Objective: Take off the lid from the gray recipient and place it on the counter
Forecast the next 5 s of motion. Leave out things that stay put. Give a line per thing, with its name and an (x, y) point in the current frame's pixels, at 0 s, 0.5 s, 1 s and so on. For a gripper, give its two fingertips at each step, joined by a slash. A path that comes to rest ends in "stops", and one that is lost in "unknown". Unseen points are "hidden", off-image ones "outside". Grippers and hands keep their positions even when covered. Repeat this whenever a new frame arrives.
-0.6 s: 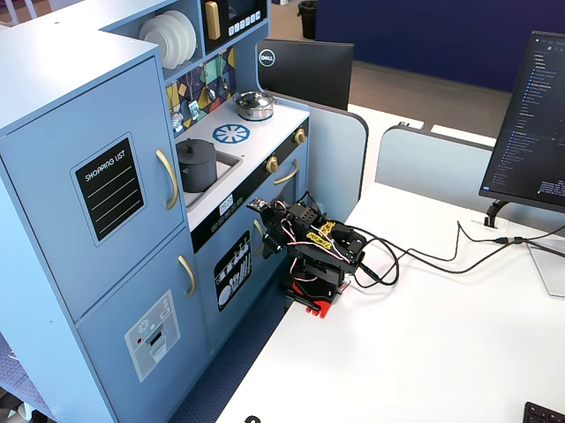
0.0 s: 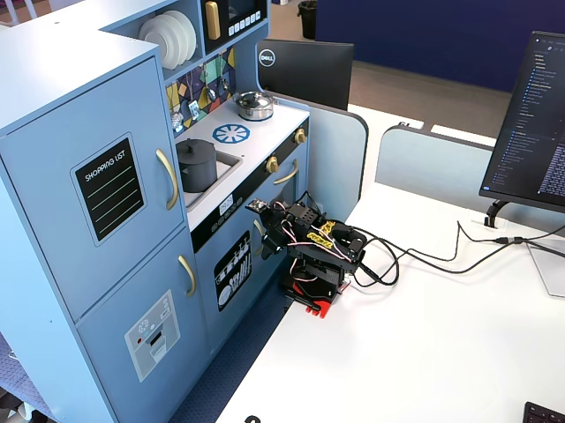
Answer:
gray round pot lid: (194, 151) (194, 151) (194, 151) (194, 151) (194, 151) (195, 151) (195, 148) (207, 133) (233, 124) (245, 140) (246, 146)
black robot gripper: (264, 258)/(267, 255) (244, 219)/(251, 213) (224, 180)/(236, 171) (204, 157)/(219, 146) (189, 155)/(204, 144) (183, 154)/(194, 145) (184, 149)/(190, 144) (200, 132)/(205, 128) (227, 122)/(231, 119) (238, 139)/(243, 135) (239, 144)/(246, 140)

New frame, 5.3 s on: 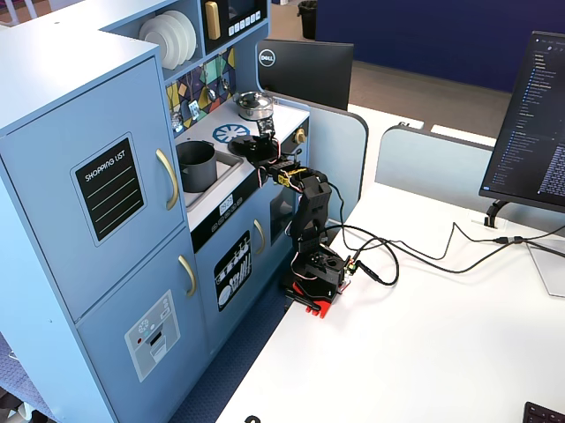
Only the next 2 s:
black robot gripper: (237, 144)/(249, 137) (241, 147)/(248, 142) (246, 161)/(250, 157) (256, 214)/(259, 211) (264, 257)/(267, 254)

